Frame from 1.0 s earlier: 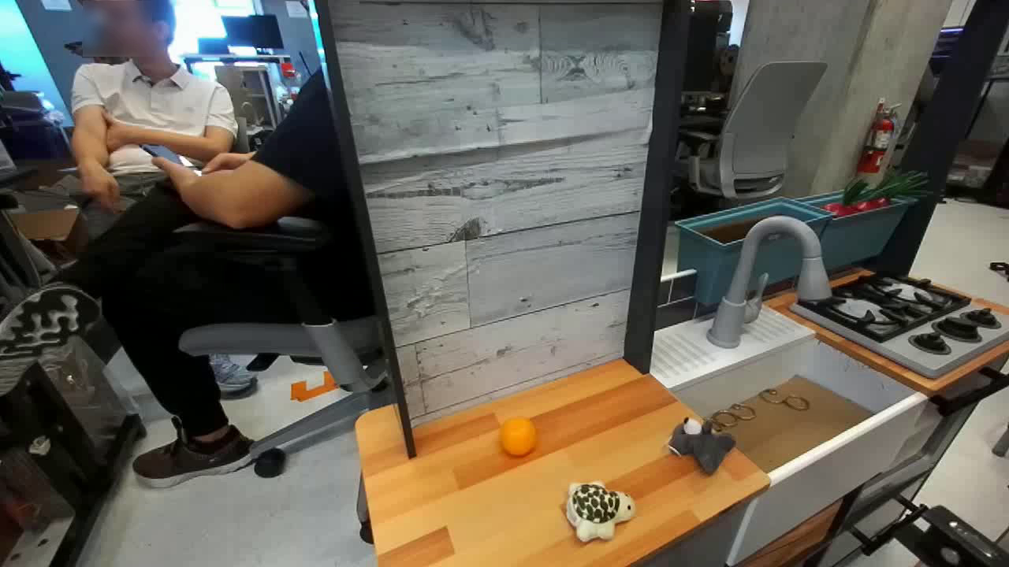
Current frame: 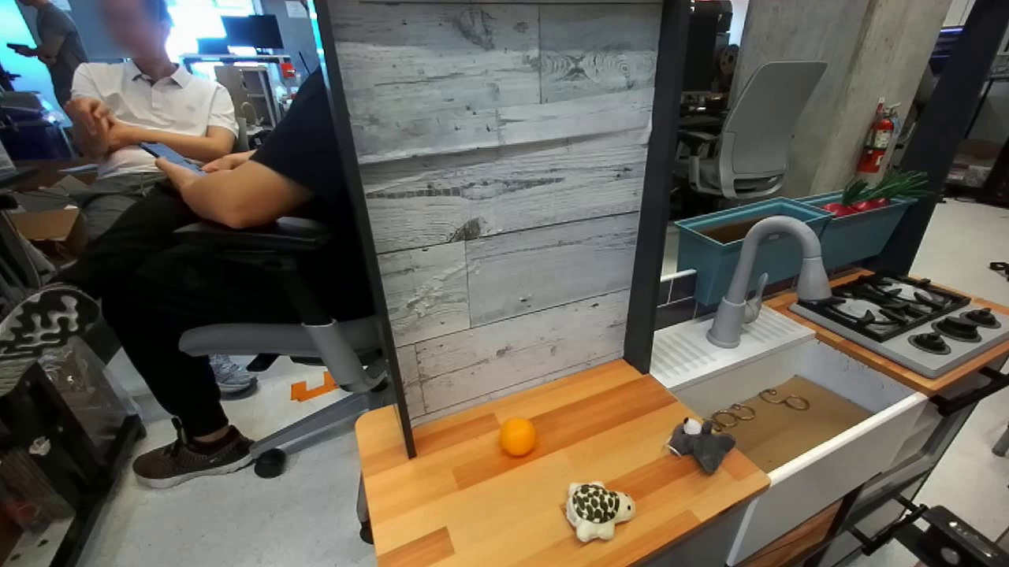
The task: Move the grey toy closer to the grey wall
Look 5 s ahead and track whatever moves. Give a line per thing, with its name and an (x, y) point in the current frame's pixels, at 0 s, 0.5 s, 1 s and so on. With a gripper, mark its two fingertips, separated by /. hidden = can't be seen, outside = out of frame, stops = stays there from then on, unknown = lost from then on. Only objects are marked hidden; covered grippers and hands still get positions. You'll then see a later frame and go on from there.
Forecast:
grey plush toy: (700, 444) (700, 444) (700, 444) (700, 444) (700, 444) (700, 444) (701, 445) (674, 447) (643, 432) (612, 402) (612, 417)
gripper: outside outside (904, 204)/(854, 250) (775, 307)/(719, 351) (751, 365)/(699, 412) (737, 396)/(688, 445) (732, 420)/(689, 467) (694, 440)/(676, 458) (631, 407)/(624, 412) (617, 393)/(611, 397) (621, 419)/(615, 424)

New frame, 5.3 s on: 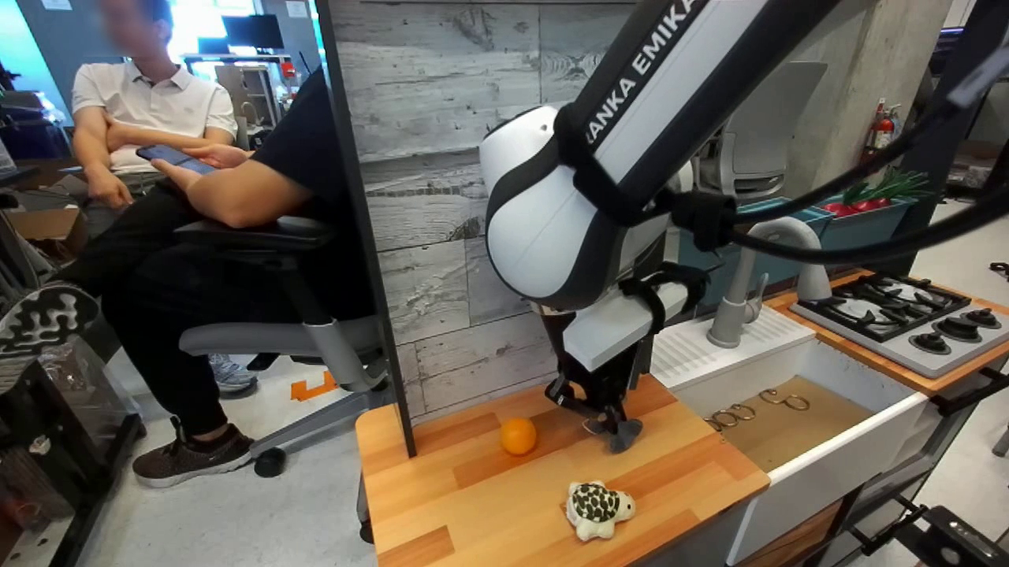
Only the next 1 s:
gripper: (620, 422)/(614, 427) (624, 409)/(594, 436) (615, 370)/(566, 420)

